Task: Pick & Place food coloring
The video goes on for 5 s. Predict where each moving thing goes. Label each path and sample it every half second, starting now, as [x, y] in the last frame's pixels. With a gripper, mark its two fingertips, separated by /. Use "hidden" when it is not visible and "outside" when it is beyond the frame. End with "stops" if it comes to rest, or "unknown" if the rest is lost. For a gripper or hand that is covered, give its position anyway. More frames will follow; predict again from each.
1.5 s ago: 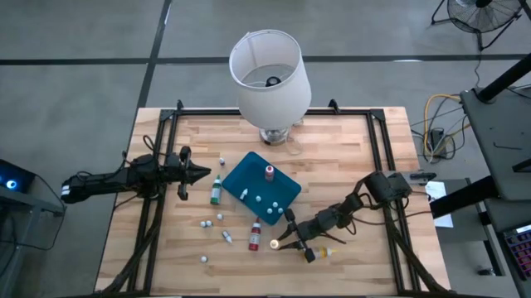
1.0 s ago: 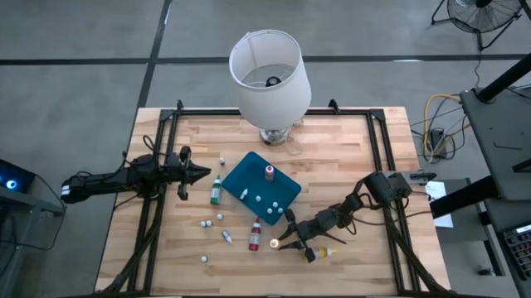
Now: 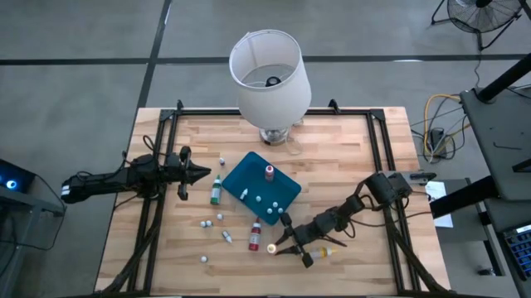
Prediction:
robot's right gripper: [274, 253]/[271, 248] [271, 255]/[269, 250] [269, 256]/[267, 251] [272, 256]/[268, 248] [275, 256]/[270, 246] [290, 253]/[283, 241] [298, 248]/[292, 236] [294, 244]/[289, 232] [292, 241]/[287, 228] [285, 246]/[279, 232] [280, 252]/[274, 238]

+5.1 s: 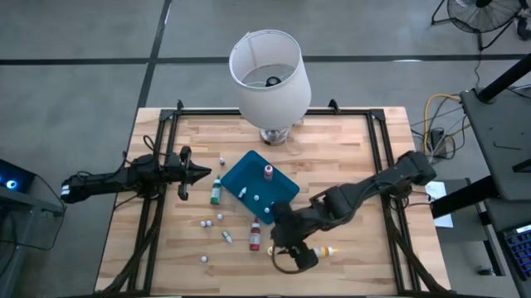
orange food coloring bottle: [271, 251] hidden hidden hidden hidden hidden hidden hidden [263, 192] hidden hidden
robot's right gripper: [279, 253]/[272, 239] [276, 258]/[268, 248] [276, 258]/[266, 249] [275, 255]/[266, 247] [276, 255]/[266, 247] [275, 257]/[266, 249] [273, 255]/[268, 251] [270, 246]/[266, 241] [265, 207]/[262, 201] [271, 183]/[269, 177] [278, 173]/[277, 167]

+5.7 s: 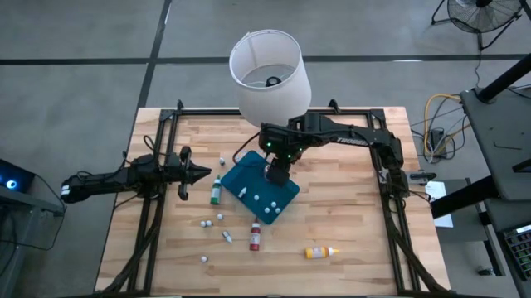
robot's right gripper: [276, 167]/[278, 162] [272, 171]/[275, 167] [274, 173]/[276, 169] [274, 176]/[277, 171] [275, 177]/[278, 173] [275, 176]/[278, 172] [275, 177]/[278, 173] [274, 178]/[278, 172] [274, 179]/[279, 171] [276, 185]/[281, 178] [285, 213]/[287, 204]

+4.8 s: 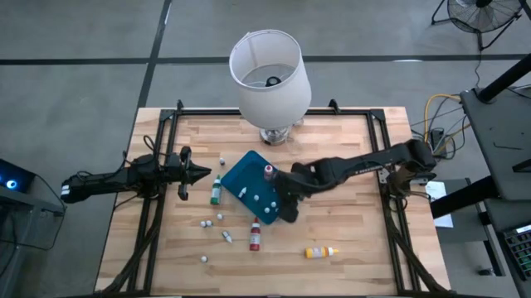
robot's right gripper: [280, 202]/[282, 193] [298, 226]/[298, 216] [327, 235]/[325, 225] [339, 246]/[335, 236] [340, 249]/[335, 240] [343, 247]/[338, 238] [344, 245]/[339, 236] [350, 252]/[345, 243] [349, 261]/[343, 252] [341, 258]/[337, 248] [338, 254]/[335, 245]

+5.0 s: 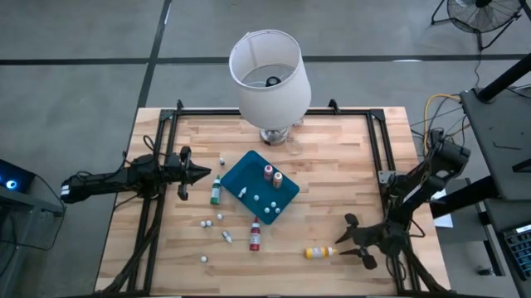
yellow food coloring bottle: [320, 252] [320, 252] [320, 252] [320, 252] [320, 252] [320, 252] [320, 252] [320, 253] [320, 244] [321, 228] [319, 212]
robot's right gripper: [338, 254]/[335, 245] [334, 254]/[331, 245] [332, 255]/[330, 246] [333, 258]/[329, 245] [331, 259]/[327, 246] [330, 258]/[327, 246] [328, 260]/[325, 248] [327, 256]/[326, 251] [329, 259]/[327, 253] [330, 231]/[329, 225] [329, 215]/[329, 209]

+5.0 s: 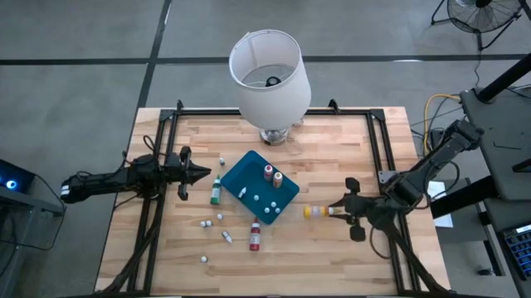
yellow food coloring bottle: [319, 212] [307, 204] [295, 191] [290, 183] [291, 184] [291, 185] hidden hidden hidden hidden hidden
robot's right gripper: [329, 215]/[329, 209] [317, 206]/[317, 200] [304, 192]/[304, 186] [299, 183]/[299, 178] [301, 184]/[301, 178] [301, 186]/[299, 181] [298, 184]/[295, 180] [298, 179]/[295, 175] [300, 179]/[296, 175] [301, 182]/[296, 178] [299, 184]/[295, 180]

